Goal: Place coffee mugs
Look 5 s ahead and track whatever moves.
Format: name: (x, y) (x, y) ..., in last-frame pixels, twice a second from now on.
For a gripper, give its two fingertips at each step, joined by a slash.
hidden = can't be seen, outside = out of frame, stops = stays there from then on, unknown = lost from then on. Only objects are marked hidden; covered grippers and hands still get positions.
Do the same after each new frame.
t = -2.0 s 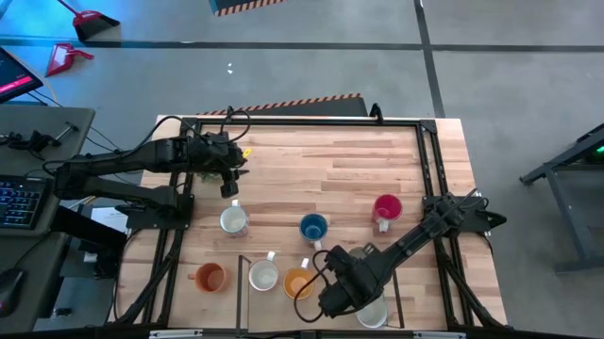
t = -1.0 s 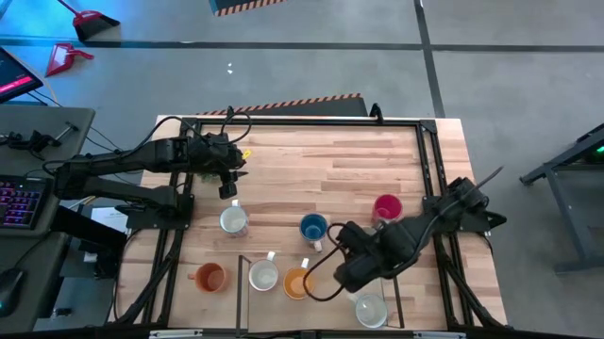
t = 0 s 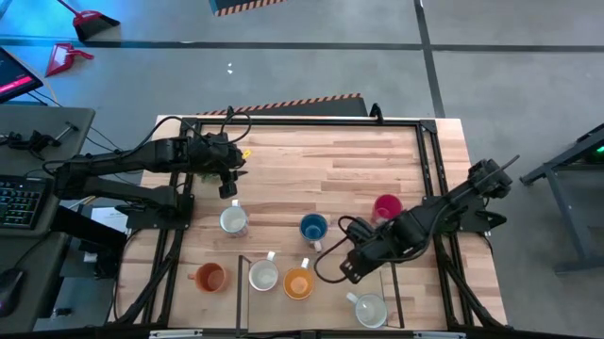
robot's right gripper: (354, 258)/(354, 258) (354, 265)/(354, 265) (354, 270)/(354, 270) (355, 272)/(355, 272) (356, 272)/(356, 272) (356, 274)/(356, 274) (353, 276)/(355, 274) (353, 279)/(357, 275) (351, 259)/(355, 254) (348, 223)/(352, 218) (366, 209)/(370, 206)

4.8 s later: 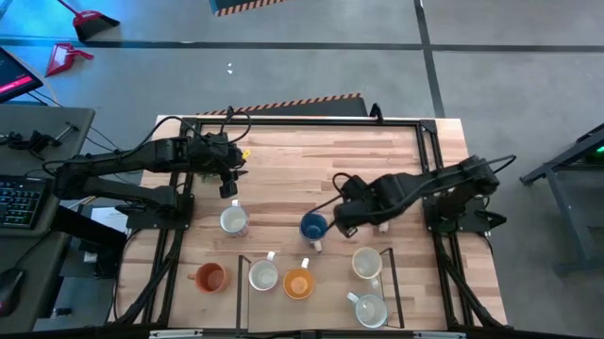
robot's left gripper: (246, 162)/(248, 171) (256, 169)/(257, 178) (247, 187)/(248, 195) (246, 178)/(248, 187) (244, 177)/(246, 185) (247, 171)/(248, 181) (246, 166)/(248, 175) (237, 169)/(239, 178) (228, 193)/(229, 201) (226, 208)/(227, 216) (227, 206)/(229, 214)
robot's right gripper: (355, 211)/(359, 207) (358, 181)/(363, 178) (357, 137)/(362, 133) (315, 159)/(316, 154) (311, 175)/(311, 169) (312, 166)/(313, 161) (311, 165)/(312, 161) (313, 168)/(314, 163) (319, 185)/(320, 181) stops

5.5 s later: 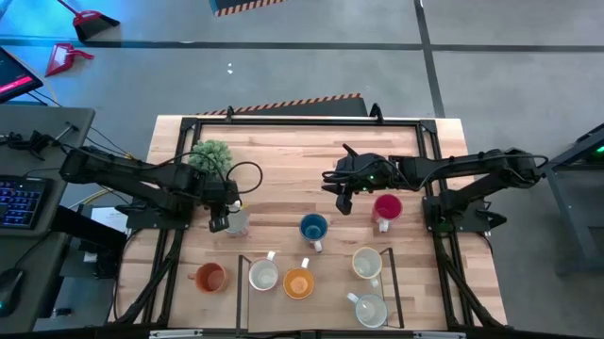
white mug with pink pattern: (234, 220) (234, 220) (235, 220) (235, 219) (239, 213) (250, 211) (262, 231) (272, 266) hidden hidden hidden
robot's left gripper: (229, 204)/(230, 212) (232, 206)/(231, 214) (232, 204)/(233, 212) (232, 206)/(232, 214) (242, 200)/(242, 201) (251, 188)/(251, 189) (266, 217)/(266, 217) (277, 255)/(277, 255) (275, 281)/(275, 281) (285, 296)/(285, 296) (283, 307)/(283, 307)

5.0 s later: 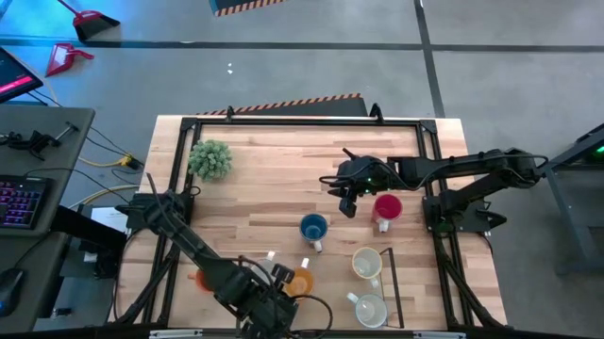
robot's left gripper: (283, 307)/(283, 307) (288, 303)/(288, 304) (282, 310)/(282, 311) (279, 309)/(279, 309) (277, 306)/(277, 307) (277, 304)/(276, 307) (278, 302)/(277, 307) (272, 297)/(270, 302) (268, 291)/(267, 297) (256, 236)/(256, 242) (235, 190)/(236, 195)

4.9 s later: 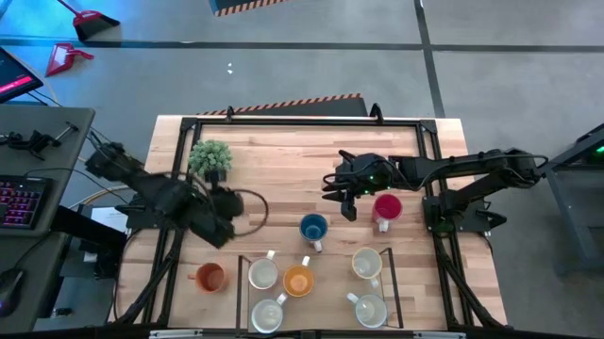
mug with blue interior: (313, 230) (313, 230) (313, 230) (313, 230) (313, 230) (313, 230) (313, 229) (308, 226) (317, 248) (333, 274) (332, 276)
robot's left gripper: (239, 198)/(239, 203) (237, 181)/(238, 186) (237, 178)/(238, 183) (233, 179)/(234, 184) (230, 185)/(231, 190) stops
robot's right gripper: (322, 197)/(323, 192) (319, 200)/(321, 195) (313, 211)/(314, 206) (313, 220)/(314, 215) (314, 217)/(314, 212) (311, 221)/(312, 216) (311, 216)/(311, 216) (308, 201)/(308, 201) (321, 230)/(321, 230) (338, 255)/(338, 255) (334, 256)/(334, 256)

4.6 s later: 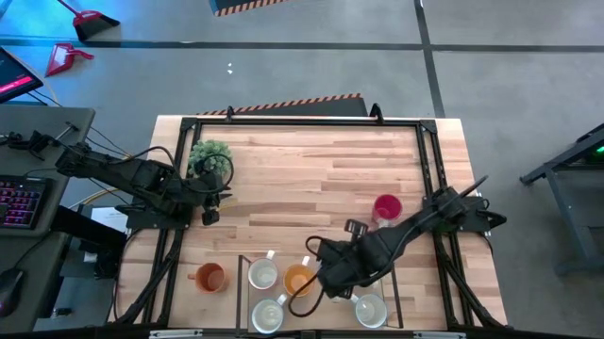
robot's right gripper: (338, 256)/(338, 256) (333, 258)/(333, 258) (333, 258)/(333, 258) (334, 259)/(334, 259) (333, 260)/(333, 260) (333, 262)/(333, 262) (333, 262)/(333, 262) (332, 265)/(334, 259) (336, 263)/(338, 256) (333, 257)/(335, 251) (322, 230)/(325, 224)

